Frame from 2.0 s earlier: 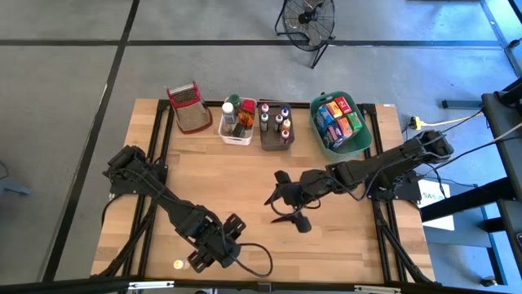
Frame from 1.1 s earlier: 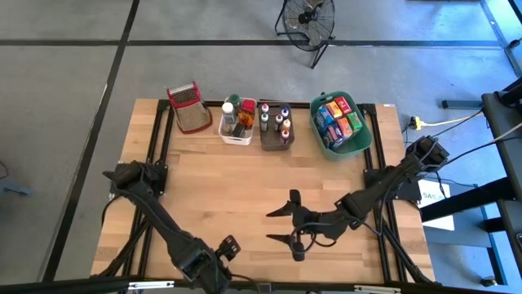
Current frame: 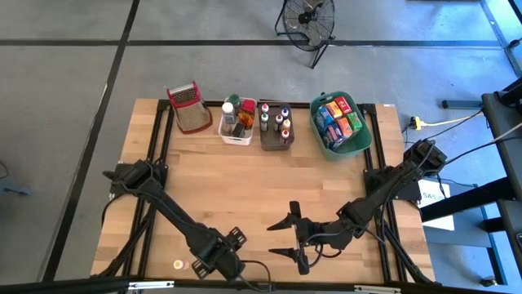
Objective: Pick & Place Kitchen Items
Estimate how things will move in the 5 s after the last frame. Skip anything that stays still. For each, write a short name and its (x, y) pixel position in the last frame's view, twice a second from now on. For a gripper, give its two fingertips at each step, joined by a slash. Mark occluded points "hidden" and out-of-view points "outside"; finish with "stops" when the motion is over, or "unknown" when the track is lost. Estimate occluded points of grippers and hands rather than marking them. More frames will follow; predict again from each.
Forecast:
robot's left gripper: (233, 250)/(219, 262) (233, 246)/(220, 258) (234, 251)/(220, 262) (233, 250)/(220, 261) (233, 252)/(222, 261) (226, 254)/(218, 261) (220, 222)/(212, 230) (232, 157)/(228, 168) (230, 113)/(232, 121) stops
robot's right gripper: (269, 250)/(267, 229) (269, 250)/(267, 229) (269, 250)/(267, 229) (269, 250)/(267, 229) (268, 248)/(267, 228) (266, 250)/(265, 230) (268, 264)/(264, 243) (265, 258)/(261, 236) (269, 264)/(264, 243) (270, 262)/(265, 242) (267, 257)/(264, 237)

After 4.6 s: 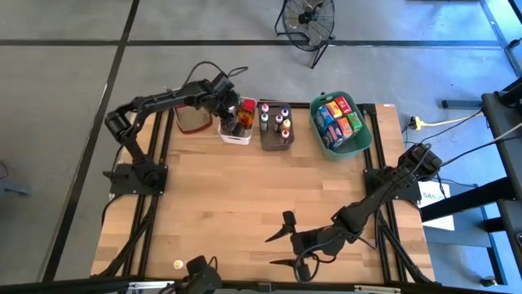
robot's left gripper: (229, 112)/(233, 120) (229, 114)/(232, 121) (227, 115)/(232, 123) (230, 114)/(234, 122) (229, 115)/(234, 124) (230, 112)/(235, 121) (218, 125)/(221, 136) (196, 179)/(193, 191) (187, 222)/(183, 236) (177, 248)/(171, 263) (174, 243)/(168, 259)
robot's right gripper: (270, 262)/(265, 242) (266, 255)/(263, 235) (260, 245)/(259, 225) (260, 244)/(257, 224) (258, 241)/(256, 221) (258, 241)/(256, 221) (258, 241)/(256, 221) (257, 241)/(255, 221) (257, 241)/(255, 221) (255, 236)/(253, 216) (252, 233)/(249, 213)

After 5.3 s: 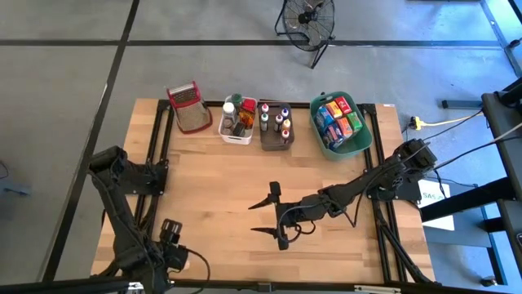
robot's left gripper: (174, 243)/(168, 258) (178, 253)/(171, 268) (183, 254)/(176, 268) (183, 253)/(177, 267) (184, 257)/(176, 271) (186, 259)/(179, 271) (185, 256)/(180, 263) (204, 196)/(198, 203) (246, 144)/(241, 150) (267, 126)/(262, 132) (270, 128)/(264, 133)
robot's right gripper: (251, 228)/(248, 209) (251, 229)/(248, 209) (251, 229)/(249, 209) (251, 229)/(249, 209) (251, 229)/(249, 209) (251, 229)/(249, 209) (250, 228)/(249, 209) (257, 240)/(256, 221) (275, 215)/(283, 200) (286, 208)/(295, 196) (287, 206)/(296, 194)

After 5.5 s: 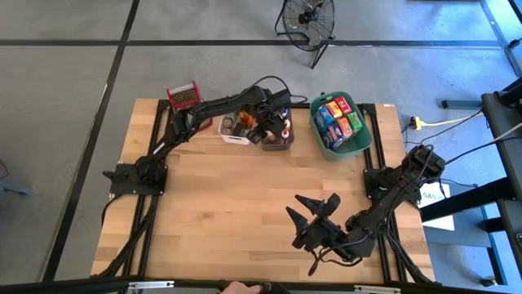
robot's left gripper: (272, 129)/(266, 136) (265, 124)/(259, 132) (231, 143)/(231, 143) (208, 151)/(208, 152) (191, 155)/(191, 155) (197, 156)/(197, 156) (206, 160)/(206, 160) (207, 146)/(207, 146) stops
robot's right gripper: (287, 207)/(296, 196) (290, 201)/(300, 190) (291, 194)/(299, 186) (287, 191)/(287, 191) (281, 190)/(281, 190) (305, 180)/(305, 180) (315, 176)/(315, 176) (315, 179)/(315, 179) (318, 187)/(318, 187) (324, 186)/(324, 186) (324, 185)/(324, 185)

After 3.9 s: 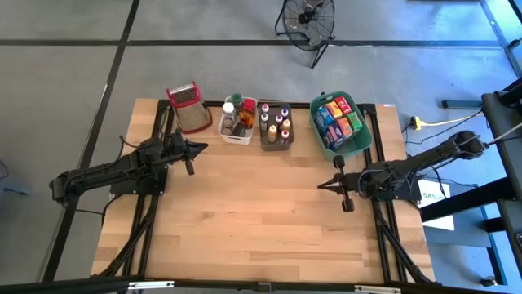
robot's right gripper: (317, 187)/(317, 187) (324, 186)/(324, 186) (324, 185)/(324, 185) (324, 185)/(324, 185) (325, 182)/(325, 182) (329, 173)/(329, 173) stops

